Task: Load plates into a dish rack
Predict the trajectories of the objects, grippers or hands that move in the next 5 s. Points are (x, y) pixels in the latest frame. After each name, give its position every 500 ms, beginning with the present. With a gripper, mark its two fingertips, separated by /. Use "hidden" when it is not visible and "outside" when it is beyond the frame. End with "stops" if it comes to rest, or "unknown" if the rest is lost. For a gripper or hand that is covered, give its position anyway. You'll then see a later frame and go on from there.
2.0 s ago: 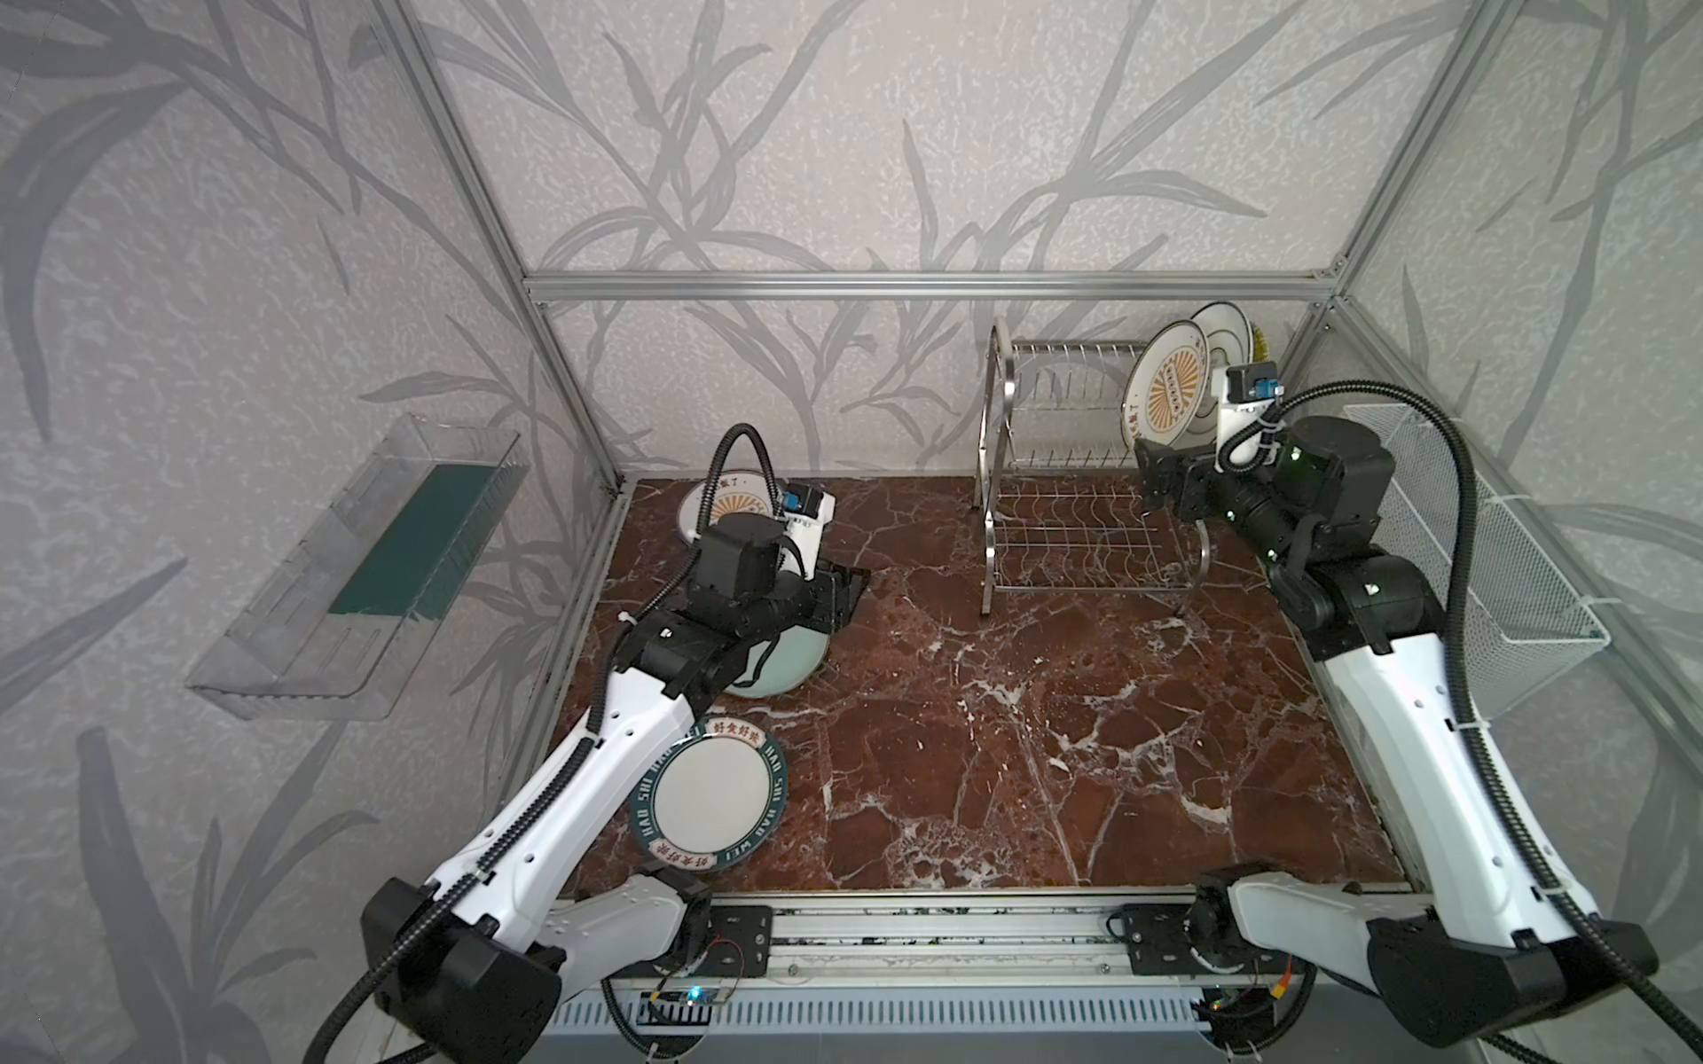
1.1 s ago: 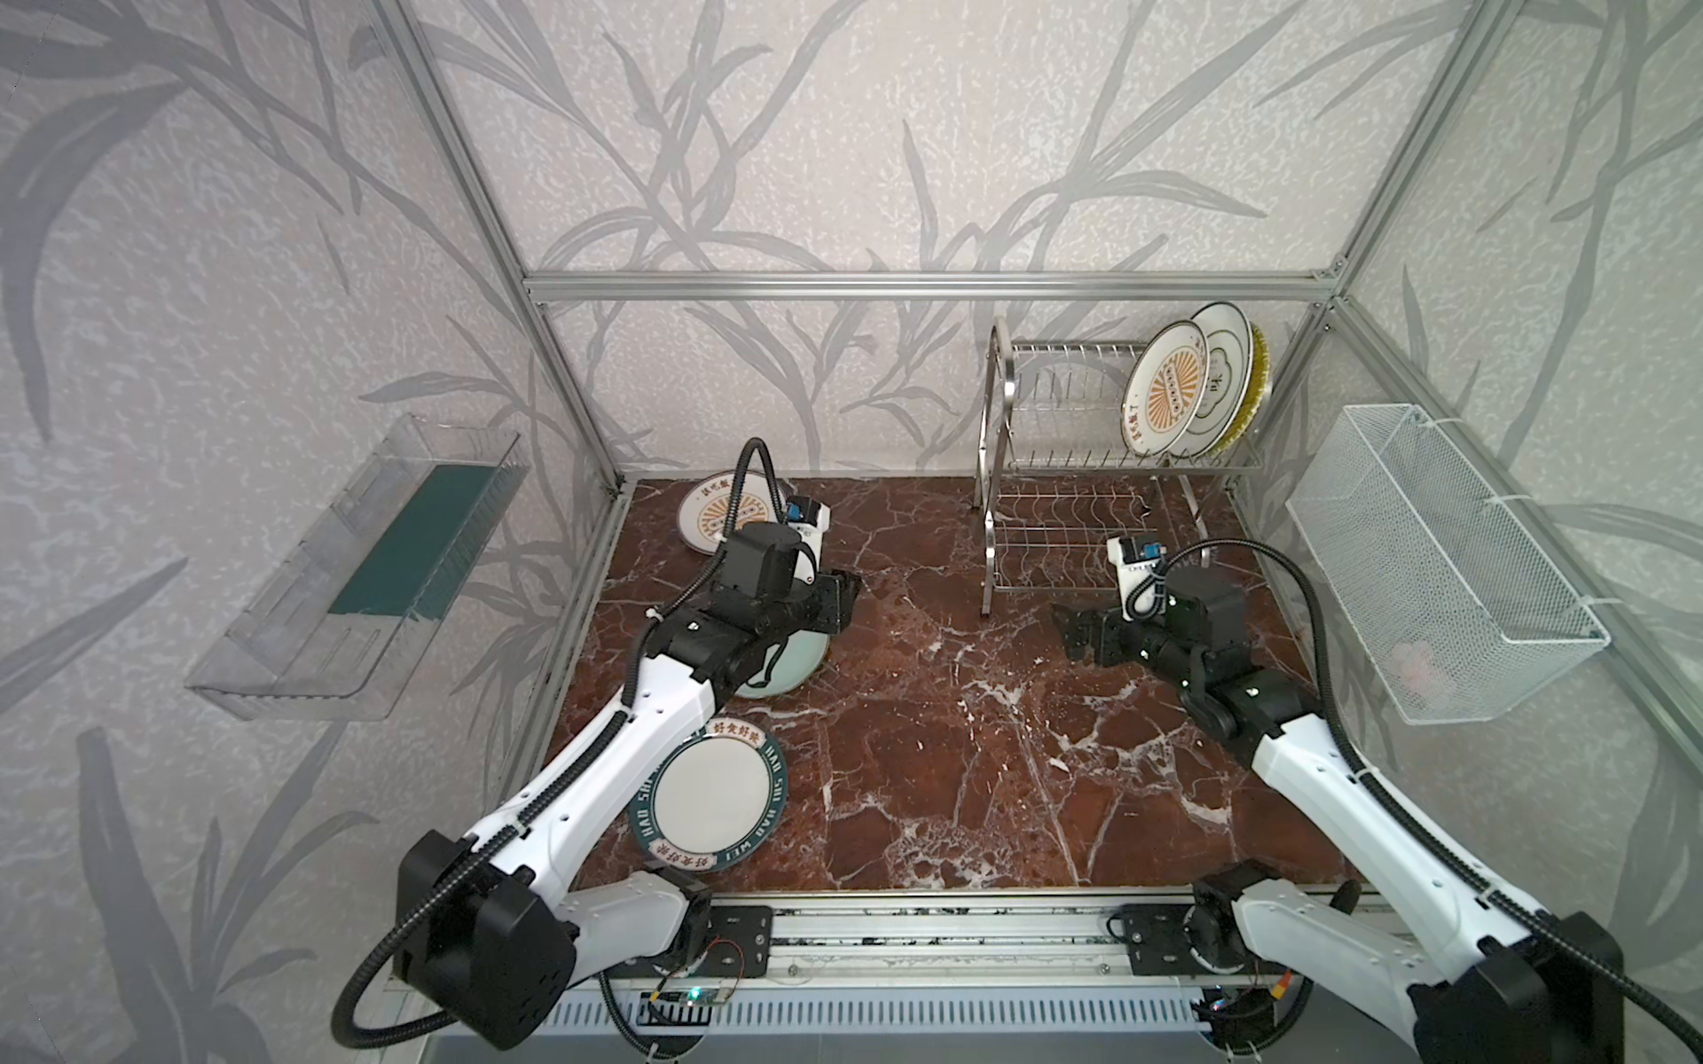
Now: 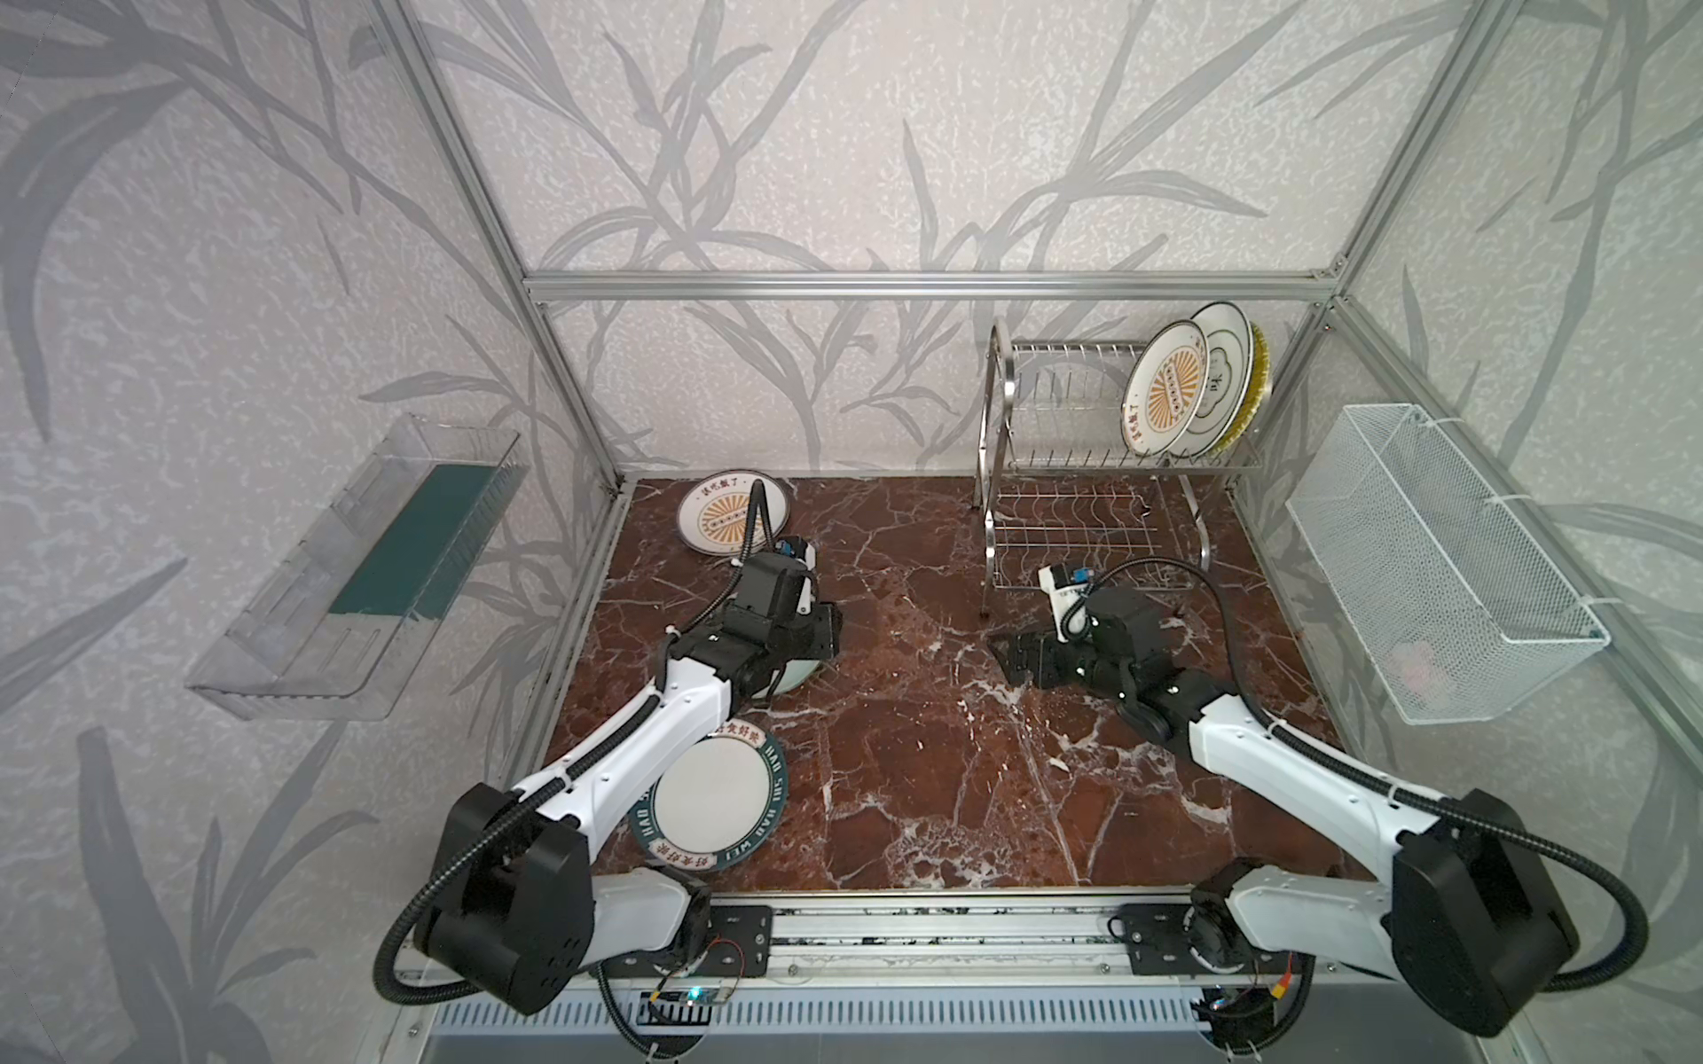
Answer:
mint green flower plate: (769, 638) (769, 638) (769, 638) (770, 638) (771, 638) (777, 638) (806, 638) (835, 640) (865, 642) (890, 646) (899, 649)
robot's left gripper: (808, 618)/(839, 618) (782, 633)/(811, 628) (709, 639)/(737, 627) (683, 625)/(705, 616) (697, 631)/(715, 625) (715, 628)/(733, 623) (750, 626)/(766, 625) (771, 632)/(787, 633) (798, 632)/(812, 633) (834, 655)/(848, 656) (830, 664)/(844, 664)
robot's right gripper: (988, 642)/(1041, 631) (941, 668)/(989, 661) (929, 676)/(974, 669) (936, 685)/(981, 679) (941, 685)/(987, 679) (945, 685)/(991, 680) (951, 684)/(997, 679) (957, 683)/(1005, 678) (961, 682)/(1009, 677) (979, 673)/(1023, 676) (969, 681)/(1005, 687)

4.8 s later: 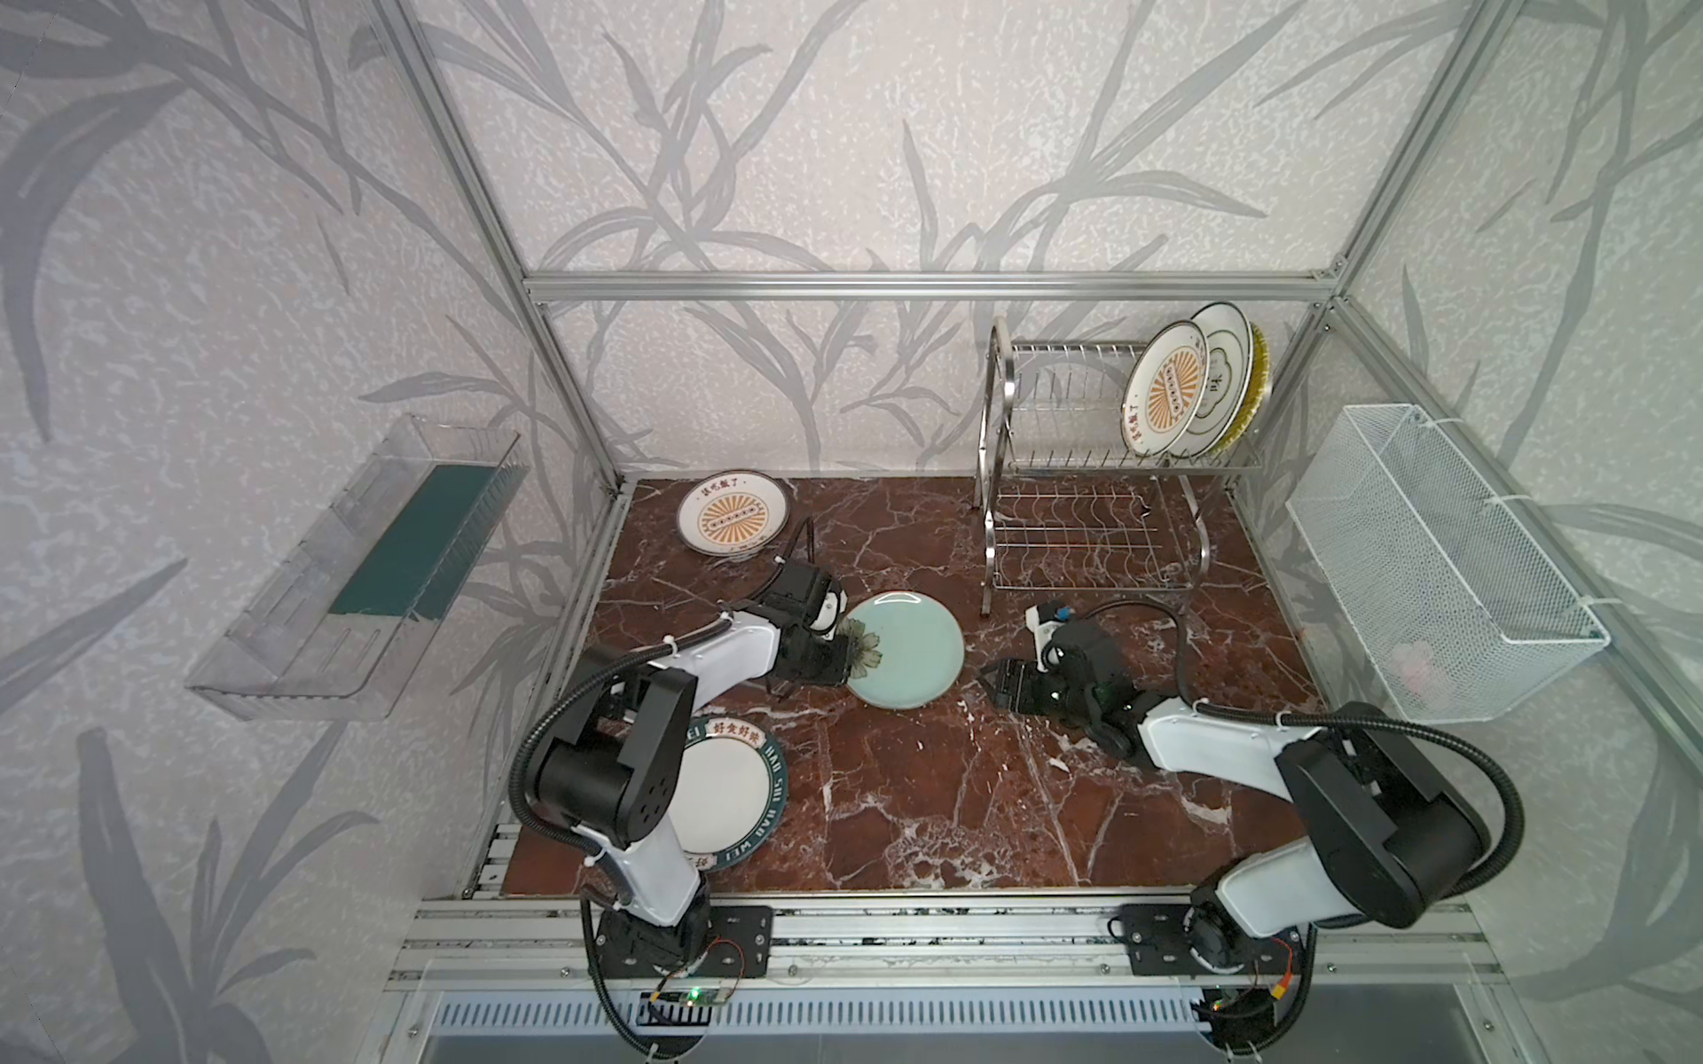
robot's left gripper: (835, 670)/(849, 671) (821, 663)/(836, 663) (815, 654)/(831, 654) (811, 658)/(826, 658) (809, 659)/(825, 659) (809, 655)/(822, 655) (817, 650)/(835, 649) (840, 644)/(854, 642) (843, 640)/(856, 638) (851, 638)/(859, 637) (862, 625)/(864, 625)
robot's right gripper: (978, 675)/(1016, 679) (955, 669)/(982, 678) (949, 666)/(959, 671) (945, 659)/(953, 664) (945, 657)/(948, 660) (948, 656)/(951, 659) (970, 657)/(973, 659) (967, 646)/(970, 648) (964, 642)/(966, 644) (961, 636)/(963, 638) (971, 629)/(973, 630)

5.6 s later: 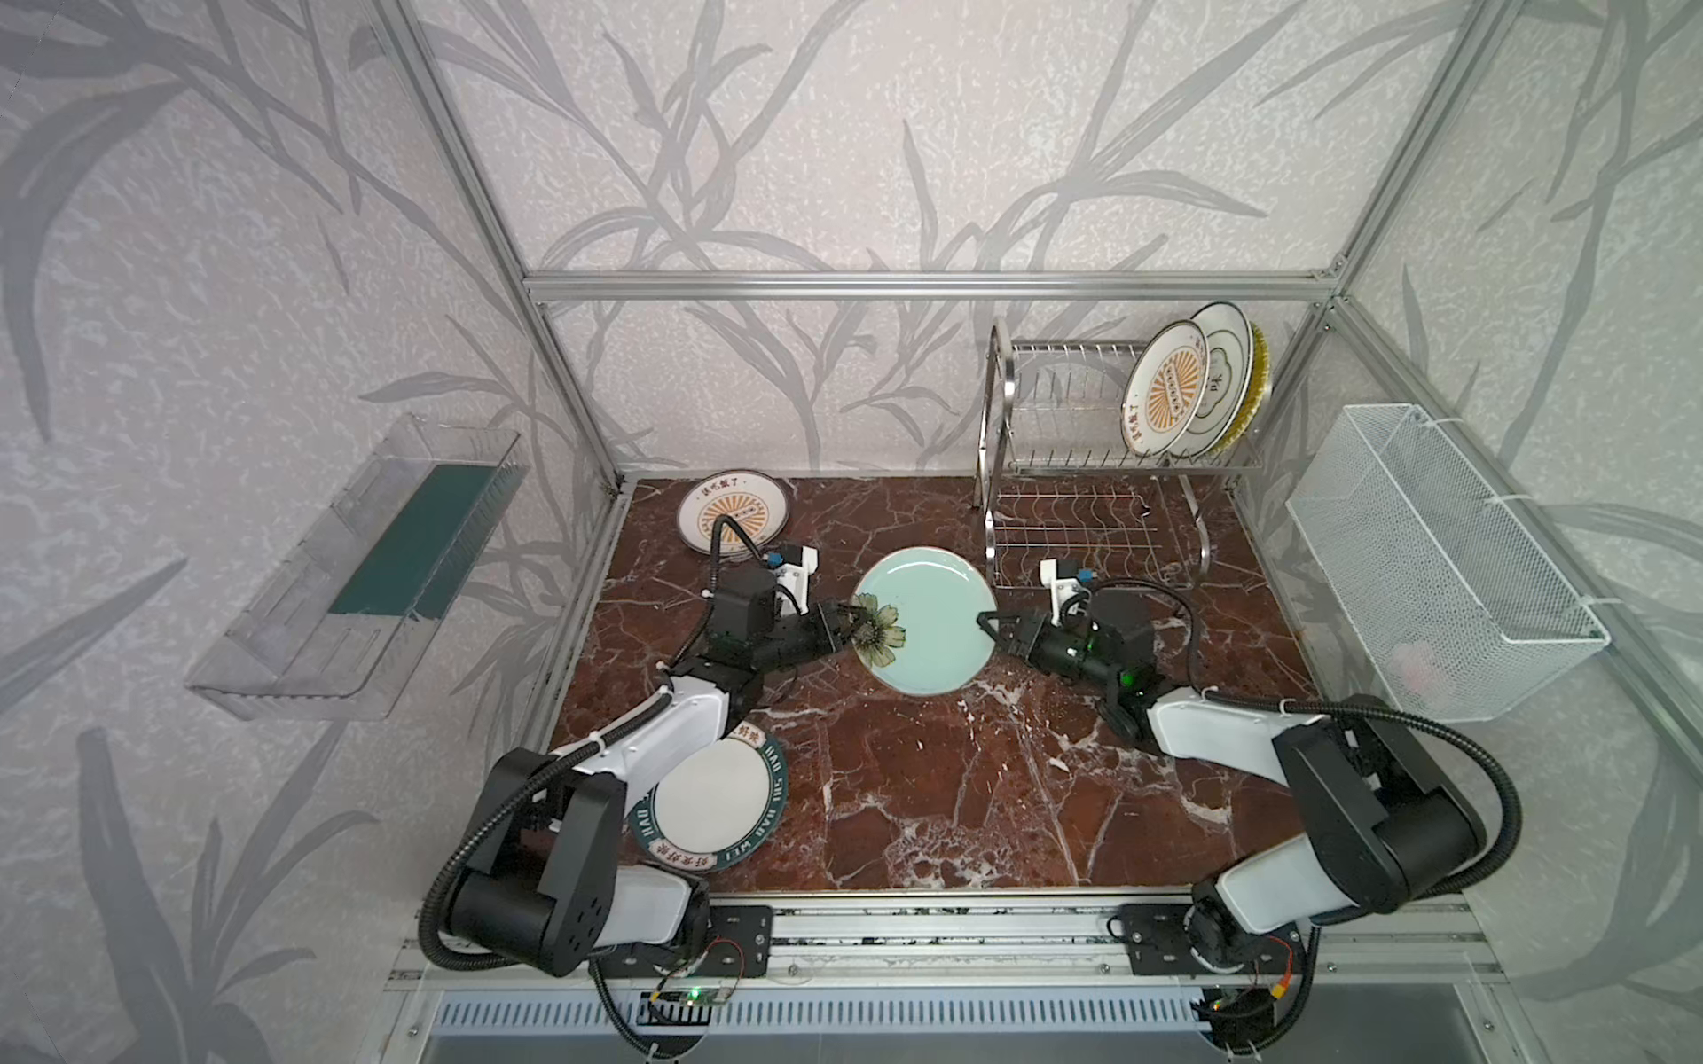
mint green flower plate: (923, 620) (929, 622) (929, 617) (928, 613) (925, 611) (919, 618) (937, 600) (961, 575) (985, 551) (1044, 483) (1106, 418)
robot's left gripper: (868, 615)/(868, 615) (871, 616)/(871, 616) (873, 612)/(873, 612) (873, 609)/(873, 609) (871, 607)/(871, 607) (867, 612)/(871, 610) (867, 626)/(886, 621) (855, 623)/(877, 619) (827, 620)/(852, 618) (824, 625)/(850, 623) (826, 602)/(851, 601)
robot's right gripper: (976, 618)/(980, 621) (971, 620)/(975, 623) (967, 615)/(971, 619) (955, 612)/(959, 616) (954, 606)/(957, 609) (952, 607)/(955, 611) (952, 610)/(955, 613) (984, 591)/(987, 594) (1019, 543)/(1022, 545) (1083, 473)/(1084, 476) (1148, 411)/(1153, 413)

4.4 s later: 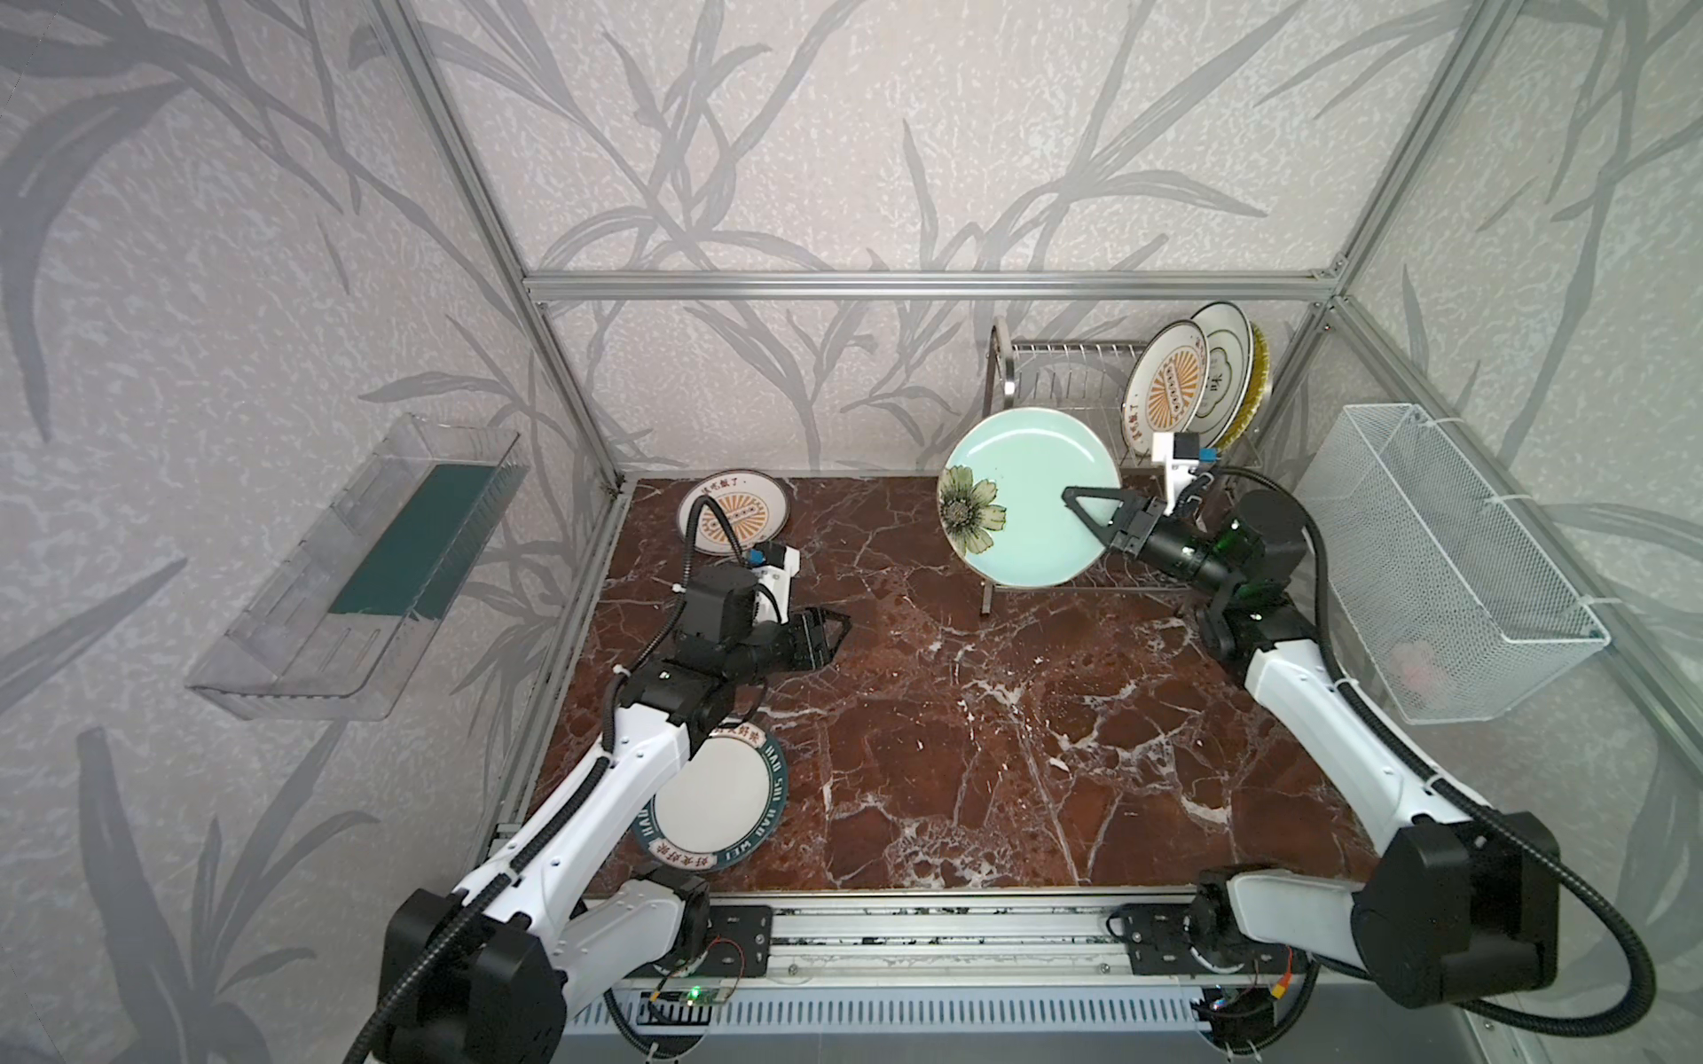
mint green flower plate: (1030, 497) (1099, 426) (1132, 387) (1155, 362) (1140, 360) (1122, 363) stops
robot's right gripper: (1066, 491)/(1067, 494) (1138, 422)/(1142, 425) (1176, 383)/(1184, 386) (1190, 360)/(1201, 363) (1167, 344)/(1181, 345) (1146, 358)/(1161, 359) (1154, 348)/(1169, 348) (1162, 344)/(1178, 343) (1143, 355)/(1158, 354) stops

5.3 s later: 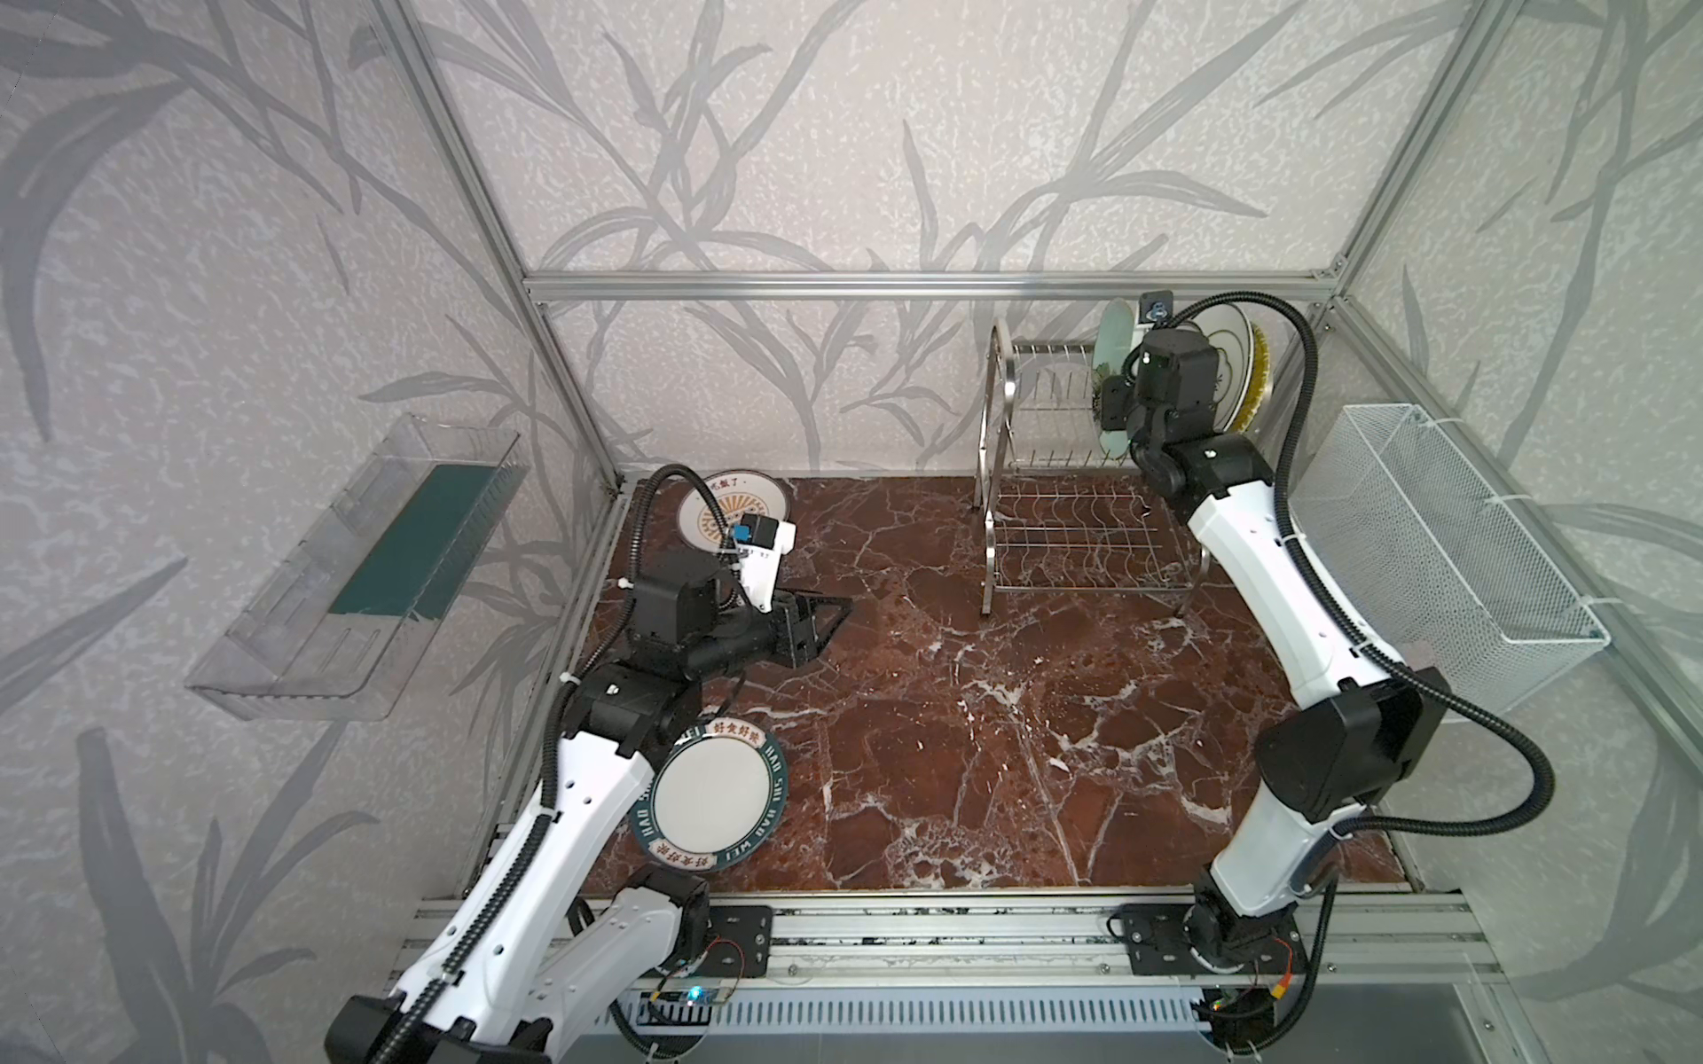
robot's left gripper: (826, 597)/(850, 604) (824, 598)/(849, 604) (824, 598)/(848, 604) (822, 597)/(847, 603) (813, 593)/(838, 597) (805, 592)/(831, 594) (800, 595)/(826, 593) (799, 594)/(825, 591) (775, 602)/(800, 594) (729, 588)/(751, 573) (705, 564)/(722, 546)
robot's right gripper: (1138, 367)/(1153, 367) (1138, 367)/(1153, 367) (1135, 357)/(1173, 356) (1120, 336)/(1195, 333) (1128, 338)/(1221, 332) (1129, 419)/(1219, 409) (1063, 518)/(1138, 493) (1016, 615)/(1080, 588) (977, 667)/(1033, 643) (988, 672)/(1044, 651) (992, 679)/(1048, 659)

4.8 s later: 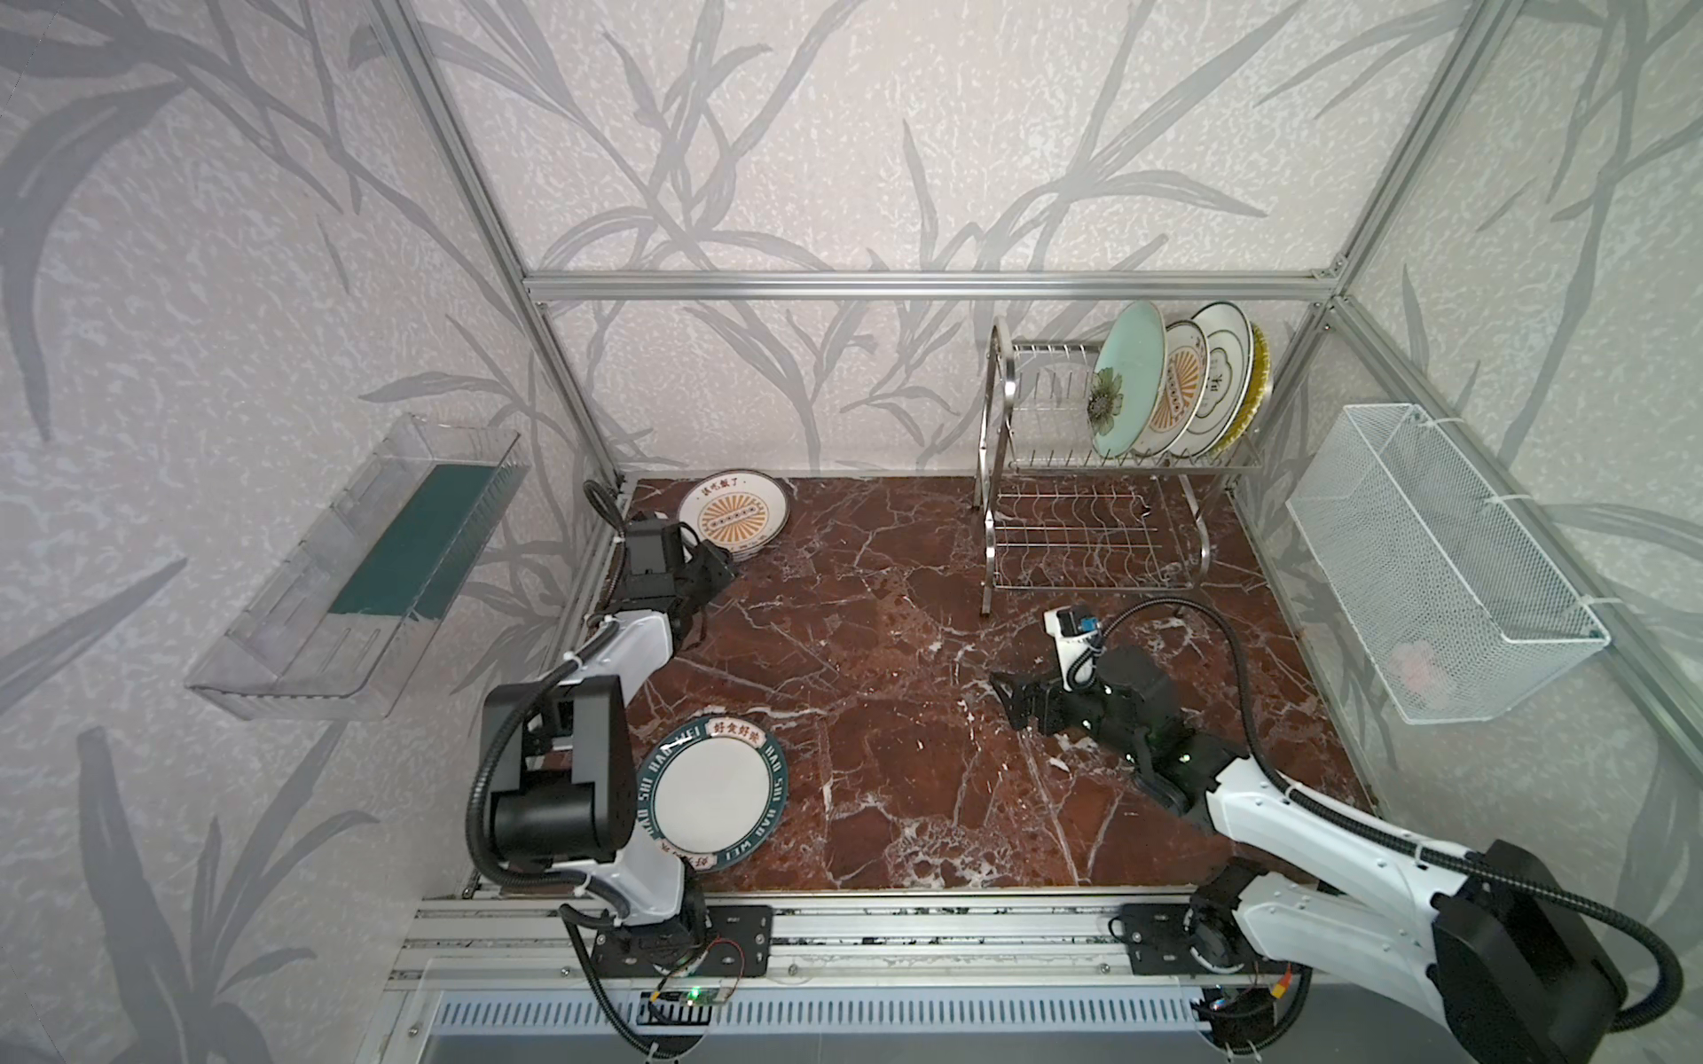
white plate with orange pattern: (735, 513) (735, 513) (735, 513) (735, 513) (736, 513) (737, 513) (737, 511) (740, 511) (750, 511) (756, 516) (764, 532)

